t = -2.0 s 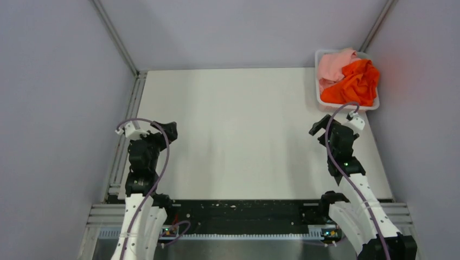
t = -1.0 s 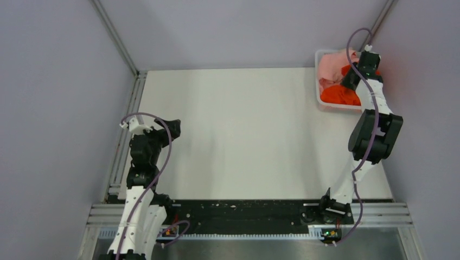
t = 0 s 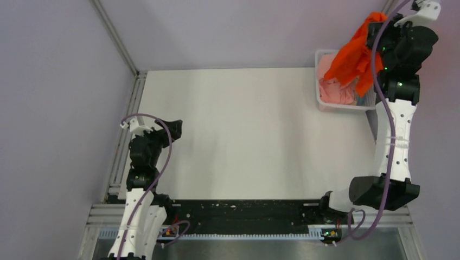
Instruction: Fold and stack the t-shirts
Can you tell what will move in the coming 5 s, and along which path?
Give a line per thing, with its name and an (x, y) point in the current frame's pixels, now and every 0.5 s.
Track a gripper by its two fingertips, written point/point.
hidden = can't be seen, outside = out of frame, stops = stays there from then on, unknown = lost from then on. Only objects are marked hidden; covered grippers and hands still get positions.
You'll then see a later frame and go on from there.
orange t-shirt: (357, 56) (256, 86) (249, 140) (249, 140) (249, 140) (249, 139) (249, 137) (245, 137) (247, 131) (249, 98) (246, 65)
robot's left gripper: (166, 129)/(180, 120) (170, 130)/(183, 122) (181, 139)/(191, 129) (212, 170)/(226, 166) (222, 168)/(223, 167) (221, 164)/(221, 164) (214, 147)/(214, 147) (189, 113)/(189, 113) (175, 86)/(175, 86) (182, 38)/(182, 38) (176, 54)/(176, 54)
robot's right gripper: (369, 23)/(370, 23) (261, 64)/(262, 64) (271, 111)/(291, 108) (281, 140)/(300, 143) (280, 147)/(298, 151) (272, 153)/(286, 154) (282, 146)/(282, 146) (295, 108)/(296, 107) (307, 81)/(307, 81) (293, 37)/(294, 37) (291, 43)/(292, 43)

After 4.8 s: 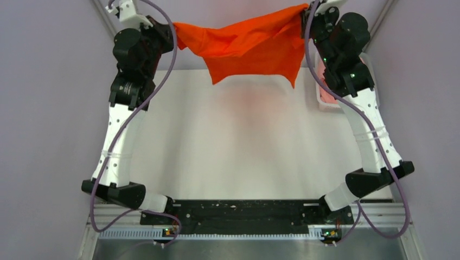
orange t-shirt: (248, 47) (241, 104) (242, 125) (242, 127) (242, 127) (234, 127) (231, 128) (231, 130) (231, 130) (235, 132) (251, 146)
robot's left gripper: (172, 26)/(172, 26) (190, 123)/(190, 123) (175, 150)/(185, 142) (185, 141)/(201, 130) (207, 149)/(223, 141) (224, 173)/(240, 169) (261, 169)/(275, 168) (251, 148)/(268, 150) (200, 119)/(215, 110) (195, 130)/(208, 119) (213, 175)/(227, 167)
robot's right gripper: (300, 9)/(300, 9) (282, 120)/(282, 120) (279, 153)/(289, 148) (271, 136)/(291, 128) (266, 134)/(285, 137) (244, 116)/(260, 117) (223, 114)/(237, 107) (266, 98)/(286, 97) (249, 142)/(266, 140) (258, 137)/(276, 138) (285, 132)/(304, 138)

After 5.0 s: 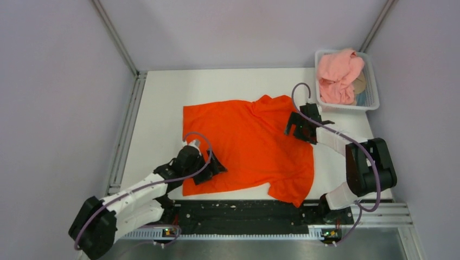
robot's left gripper: (211, 177)/(226, 169) (201, 155)/(218, 147) (199, 142)/(215, 133) stops
robot's right gripper: (287, 133)/(305, 139) (283, 113)/(302, 118) (276, 88)/(291, 88) (280, 95)/(284, 95) (280, 103)/(281, 102) (262, 154)/(269, 145) (251, 132)/(267, 124) (252, 131)/(261, 127) (262, 124)/(263, 124) (279, 96)/(280, 95) (286, 79)/(297, 66)

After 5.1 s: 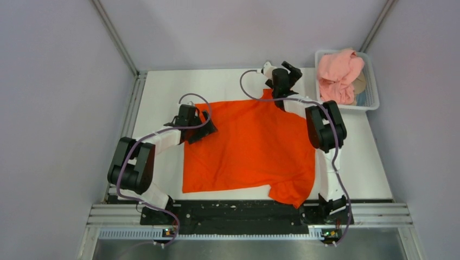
orange t-shirt: (253, 145) (253, 145) (255, 138) (255, 125) (253, 123) (252, 123) (252, 123) (252, 123) (252, 123) (252, 123) (251, 129)
robot's left gripper: (201, 138)/(216, 130) (201, 136)/(216, 127) (201, 120)/(216, 111) (201, 103)/(214, 92) (195, 117)/(210, 107) (184, 167)/(201, 156) (186, 165)/(193, 160) (191, 159)/(191, 159) (191, 160)/(191, 160) (190, 161)/(190, 161) (186, 167)/(186, 167)
robot's right gripper: (285, 82)/(297, 69) (270, 98)/(290, 95) (278, 112)/(296, 115) (276, 94)/(292, 97) (281, 110)/(301, 112) (288, 135)/(308, 141) (289, 135)/(308, 141) (291, 139)/(311, 145) (287, 168)/(303, 170) (290, 178)/(299, 179) (287, 191)/(288, 191)

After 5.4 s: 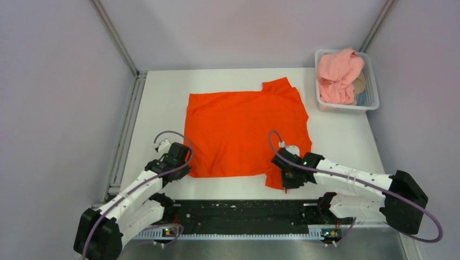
orange t-shirt: (249, 134) (249, 127) (249, 122) (249, 120) (248, 119) (248, 119) (248, 119) (249, 121) (252, 139) (255, 149) (256, 151)
robot's left gripper: (186, 170)/(186, 170) (187, 155)/(187, 155) (185, 144)/(185, 144) (184, 140)/(184, 140) (184, 140)/(184, 140) (176, 142)/(190, 130) (186, 131)/(200, 119) (195, 139)/(209, 128) (197, 163)/(211, 151) (199, 173)/(213, 160) (200, 173)/(213, 160)
robot's right gripper: (285, 186)/(286, 186) (280, 154)/(281, 154) (285, 134)/(285, 134) (286, 126)/(286, 126) (284, 122)/(284, 122) (276, 110)/(291, 111) (275, 127)/(294, 129) (277, 135)/(295, 140) (284, 155)/(303, 162) (286, 167)/(305, 175) (290, 161)/(310, 168)

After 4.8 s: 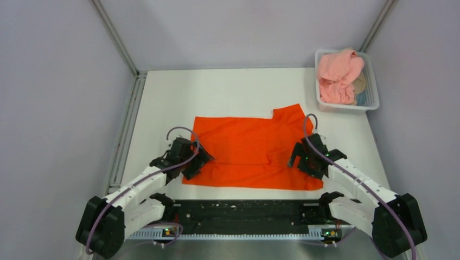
robot's left gripper: (200, 173)/(213, 160) (200, 173)/(214, 161) (188, 135)/(205, 124) (186, 116)/(201, 107) (194, 123)/(205, 119) (199, 122)/(201, 122) (195, 122)/(195, 122) (193, 122)/(193, 122) (193, 122)/(193, 122) (192, 118)/(192, 118) (194, 123)/(194, 123)
robot's right gripper: (289, 165)/(309, 173) (288, 149)/(308, 156) (285, 127)/(306, 132) (284, 117)/(304, 123) (286, 116)/(305, 122) (286, 117)/(306, 122) (286, 114)/(306, 119) (287, 100)/(301, 104) (293, 106)/(295, 107) (291, 103)/(291, 103) (287, 109)/(288, 109)

